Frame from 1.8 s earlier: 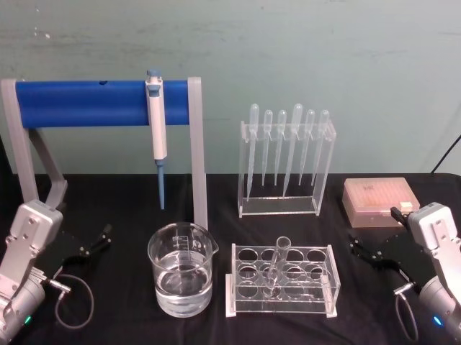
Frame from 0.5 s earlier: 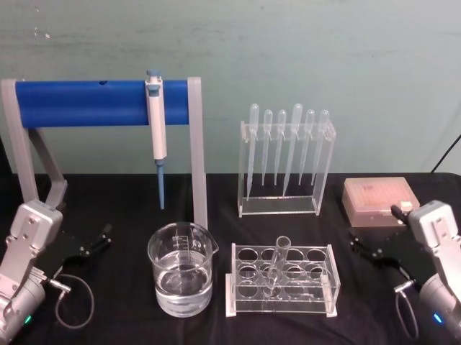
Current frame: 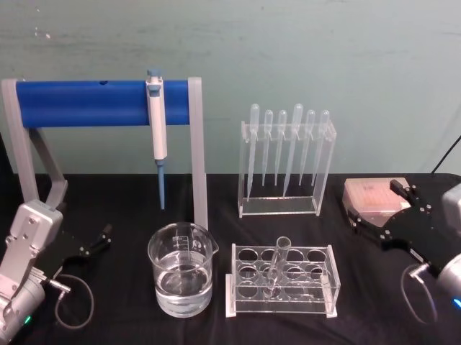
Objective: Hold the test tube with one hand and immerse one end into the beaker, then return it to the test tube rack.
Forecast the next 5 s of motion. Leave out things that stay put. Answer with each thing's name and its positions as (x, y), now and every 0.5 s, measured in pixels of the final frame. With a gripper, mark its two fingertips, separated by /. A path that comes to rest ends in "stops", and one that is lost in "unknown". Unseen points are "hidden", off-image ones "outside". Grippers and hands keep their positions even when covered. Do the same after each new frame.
glass test tube: (277, 267) (277, 267) (277, 267) (277, 267) (277, 267) (277, 267) (277, 267) (281, 263) (283, 253) (280, 228) (250, 202)
robot's right gripper: (352, 212)/(392, 186) (343, 258)/(368, 215) (311, 283)/(328, 234) (278, 279)/(294, 229) (266, 276)/(281, 227) (267, 274)/(280, 229) (270, 261)/(277, 239) (273, 256)/(276, 245) (276, 245)/(279, 234) (278, 217)/(282, 205) (253, 189)/(258, 177)

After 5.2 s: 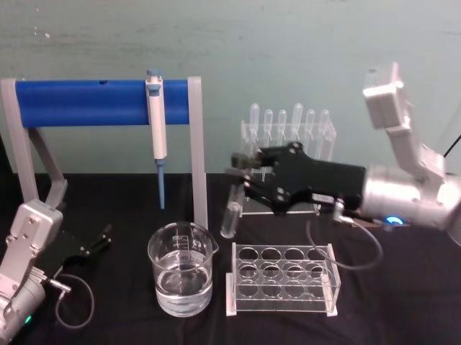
glass test tube: (238, 191) (190, 188) (185, 219) (186, 240) (189, 247) stops
robot's right gripper: (229, 175)/(234, 164) (180, 172)/(184, 161) (170, 206)/(174, 196) (174, 229)/(178, 219) (178, 235)/(182, 225) stops

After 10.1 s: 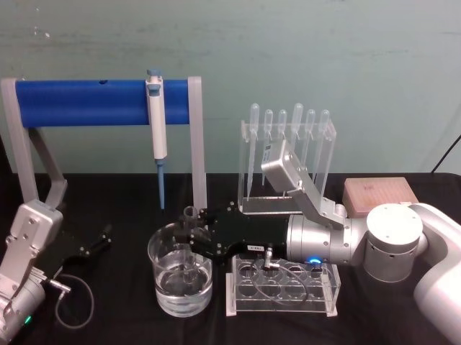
glass test tube: (190, 247) (190, 247) (190, 247) (190, 247) (190, 245) (191, 239) (191, 233) (193, 218) (196, 196) (216, 194) (246, 206)
robot's right gripper: (178, 235)/(182, 225) (178, 235)/(182, 225) (178, 235)/(182, 225) (178, 235)/(182, 225) (178, 235)/(182, 225) (178, 235)/(182, 225) (181, 227)/(185, 216) (176, 203)/(180, 192) (181, 180)/(184, 169) (197, 165)/(201, 154) (234, 182)/(238, 170)

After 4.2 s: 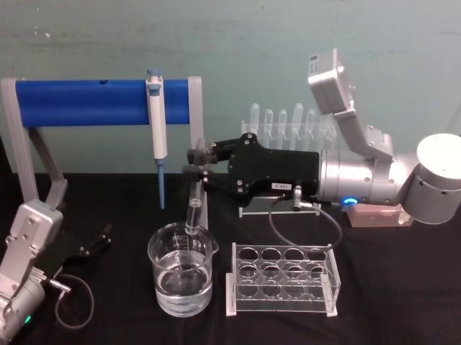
glass test tube: (197, 187) (228, 199) (258, 211) (289, 223) (285, 231) (282, 242) (279, 252) (277, 259) (277, 258) (282, 256) (274, 252)
robot's right gripper: (187, 173)/(190, 161) (207, 167)/(211, 156) (257, 194)/(260, 182) (281, 207)/(285, 197) (277, 217)/(281, 206) (273, 226)/(277, 216) (271, 240)/(275, 230) (268, 245)/(272, 236) (267, 246)/(272, 233) (262, 256)/(276, 224) (265, 246)/(285, 205)

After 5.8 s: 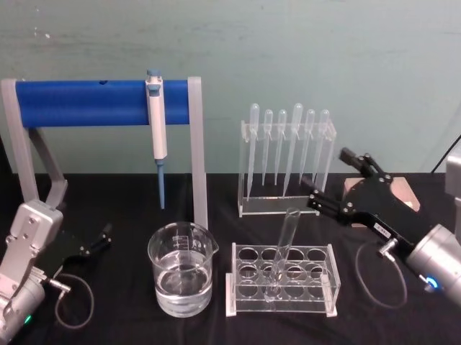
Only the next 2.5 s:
robot's right gripper: (303, 184)/(341, 156) (333, 192)/(378, 176) (330, 203)/(375, 189) stops

